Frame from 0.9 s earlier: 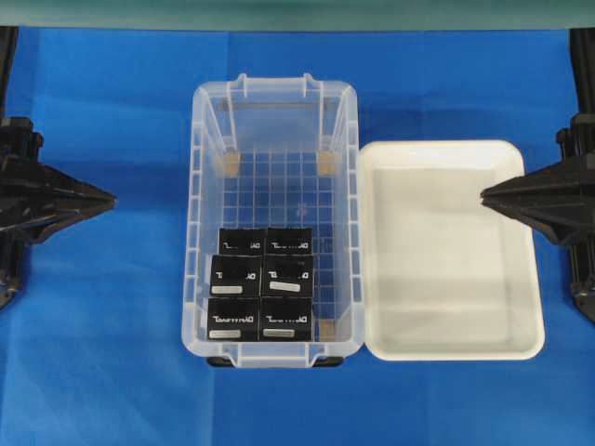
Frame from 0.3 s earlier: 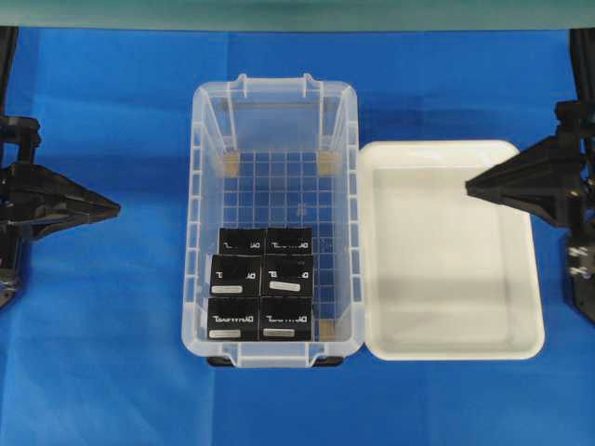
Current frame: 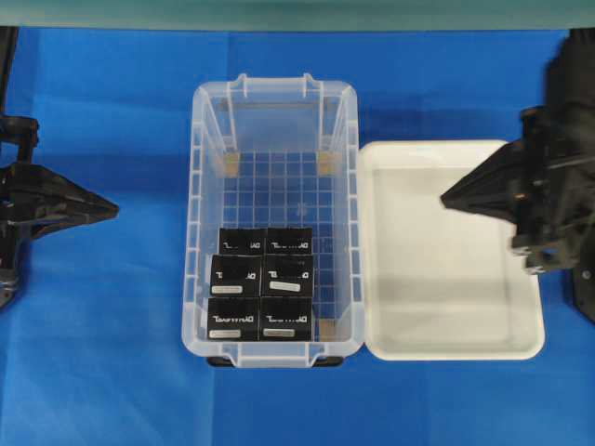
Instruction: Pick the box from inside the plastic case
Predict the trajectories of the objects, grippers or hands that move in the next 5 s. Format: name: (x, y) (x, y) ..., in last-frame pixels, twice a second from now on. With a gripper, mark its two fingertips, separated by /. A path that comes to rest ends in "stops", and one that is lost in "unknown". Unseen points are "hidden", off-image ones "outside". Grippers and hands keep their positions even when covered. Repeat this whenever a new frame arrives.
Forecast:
black box with white label: (287, 276) (287, 276) (287, 276) (287, 276) (287, 276) (288, 272) (289, 269) (290, 262) (287, 253) (303, 196) (375, 153)
black box with white label: (235, 276) (235, 276) (235, 276) (235, 276) (235, 276) (235, 276) (235, 276) (235, 276) (234, 275) (242, 266) (251, 257)
black box with barcode label: (285, 319) (285, 319) (285, 319) (285, 319) (285, 319) (287, 320) (288, 320) (297, 319) (303, 318) stops
robot's right gripper: (450, 202)/(450, 202) (379, 227)/(379, 227) (333, 249)/(333, 245) (304, 290)/(297, 226) (278, 299)/(277, 235) (275, 309)/(274, 245) (280, 299)/(279, 236) (297, 303)/(296, 244) (290, 292)/(290, 253) (281, 220)/(285, 179) (403, 174)/(407, 130)

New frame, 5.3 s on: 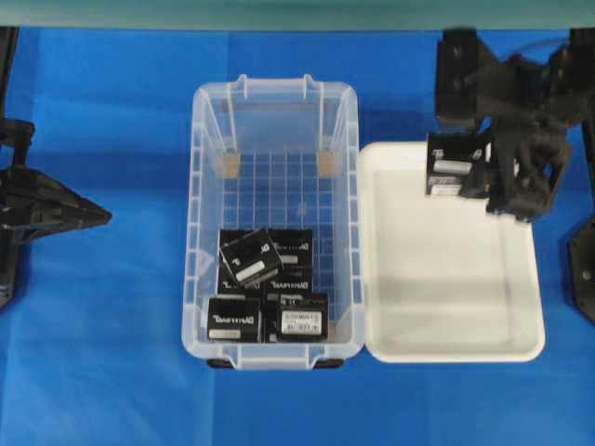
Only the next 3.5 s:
black box with white label: (453, 165) (414, 190) (402, 186) (396, 182) stops
robot's left gripper: (97, 206)/(97, 206) (89, 202)/(89, 202) (89, 202)/(89, 202) (86, 199)/(86, 199) (86, 198)/(86, 198) (86, 197)/(86, 197) (79, 194)/(79, 194) (72, 190)/(72, 190)
robot's right gripper: (460, 195)/(461, 153) (422, 214)/(420, 176) (398, 205)/(398, 170) (398, 208)/(399, 159) (385, 197)/(387, 145) (376, 174)/(379, 113) (420, 146)/(433, 71) (505, 187)/(508, 106)

